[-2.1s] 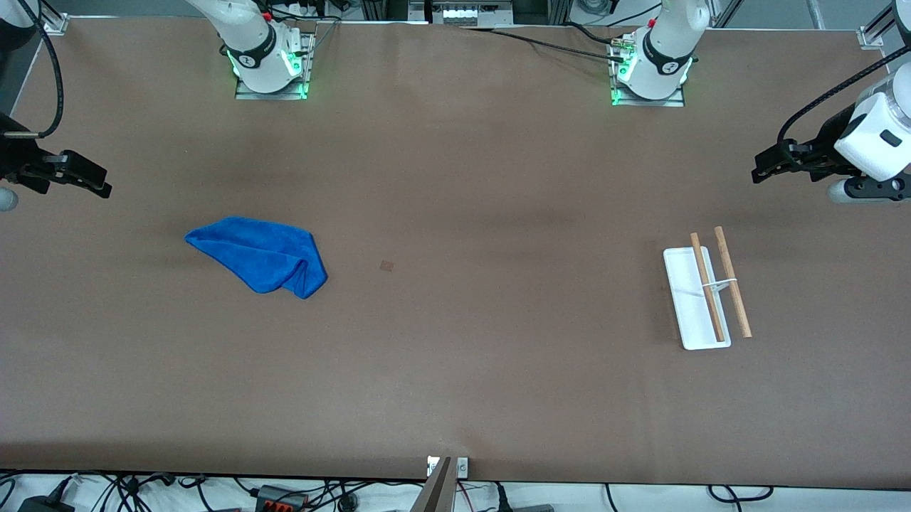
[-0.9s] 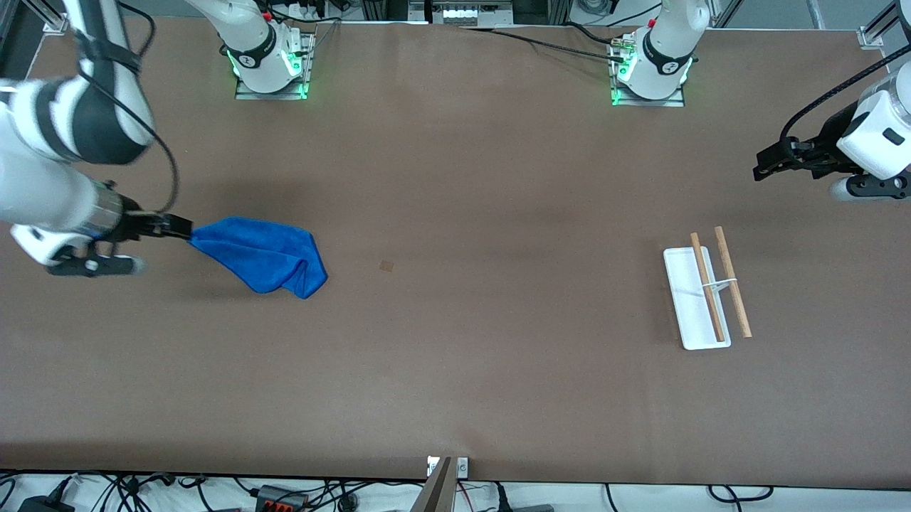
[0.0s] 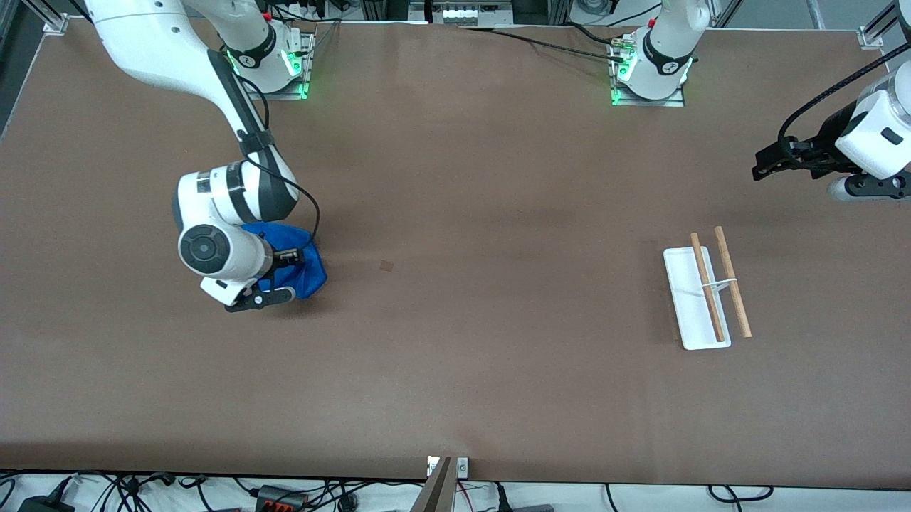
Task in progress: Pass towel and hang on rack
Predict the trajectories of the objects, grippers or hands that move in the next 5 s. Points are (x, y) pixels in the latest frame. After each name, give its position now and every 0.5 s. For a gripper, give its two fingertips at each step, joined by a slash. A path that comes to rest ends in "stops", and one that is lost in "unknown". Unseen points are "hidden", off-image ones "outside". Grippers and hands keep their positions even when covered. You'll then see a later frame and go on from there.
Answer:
blue towel: (263, 255) (263, 255) (263, 255) (264, 255) (326, 263) (387, 270) (465, 246) (516, 236) (525, 231) stops
robot's left gripper: (756, 175)/(809, 174) (755, 175)/(808, 174) (754, 174)/(807, 174) (754, 174)/(807, 174) (754, 174)/(807, 174) (754, 174)/(808, 174) (753, 171)/(806, 169) (736, 179)/(785, 179) (703, 203)/(737, 240) (635, 213)/(644, 260) (584, 224)/(586, 267)
robot's right gripper: (258, 267)/(292, 261) (280, 265)/(308, 263) (289, 262)/(309, 261) (297, 264)/(300, 264) (299, 265)/(300, 265) (363, 224)/(365, 224) (468, 204)/(469, 204) (532, 192)/(533, 191) (542, 188)/(543, 187) stops

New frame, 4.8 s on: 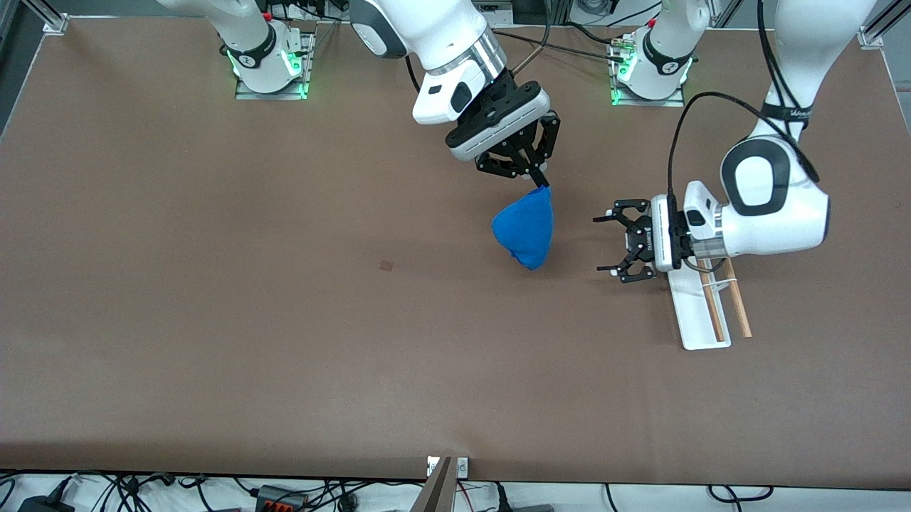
blue towel: (525, 229) (527, 229) (525, 230) (523, 230) (528, 233) (560, 254) (610, 270) (652, 258) (683, 260) (704, 274) (708, 276)
robot's left gripper: (594, 223)/(597, 267) (559, 224)/(560, 266) (531, 228)/(533, 269) (513, 238)/(514, 261) (520, 261)/(521, 262) (556, 266)/(557, 268) (608, 262)/(608, 264) (671, 244)/(672, 245) (702, 242)/(703, 244) (742, 256)/(743, 258) (751, 271)/(753, 272)
robot's right gripper: (543, 187)/(544, 186) (544, 191)/(545, 190) (544, 191)/(545, 190) (544, 191)/(545, 190) (544, 191)/(545, 190) (536, 197)/(548, 190) (443, 231)/(493, 216) (301, 263)/(354, 263) (180, 267)/(232, 277) (121, 265)/(173, 277) (22, 251)/(78, 257)

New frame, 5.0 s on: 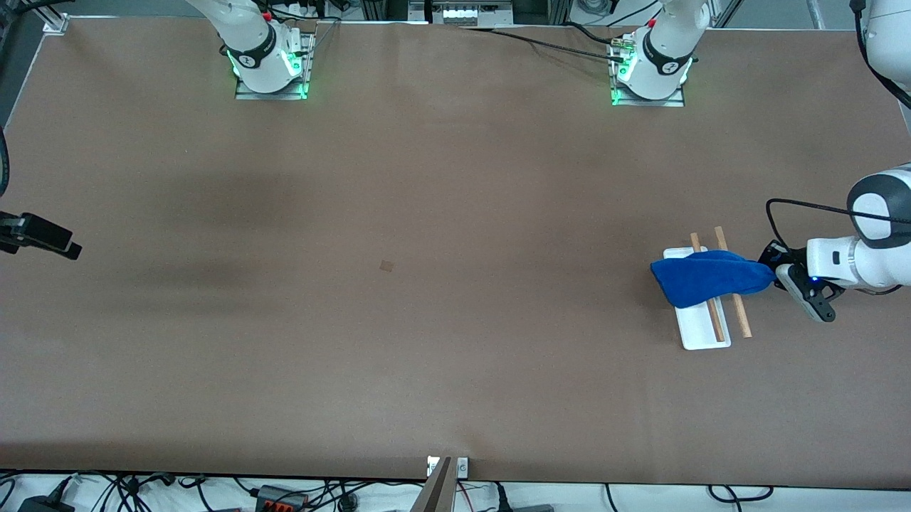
robot's left gripper: (750, 272)/(752, 274) (748, 273)/(755, 282) (756, 262)/(777, 293) (801, 241)/(822, 279) (848, 196)/(877, 239) (801, 184)/(833, 223) (761, 167)/(810, 189) (773, 154)/(826, 155) (781, 148)/(834, 138) (782, 156)/(835, 147) (780, 155)/(834, 151)
robot's right gripper: (21, 248)/(77, 254) (30, 233)/(89, 236) (53, 202)/(107, 205) (52, 199)/(106, 202) (54, 191)/(110, 194) (51, 190)/(108, 192) (49, 190)/(106, 191) (51, 190)/(109, 191) (54, 190)/(112, 191) stops

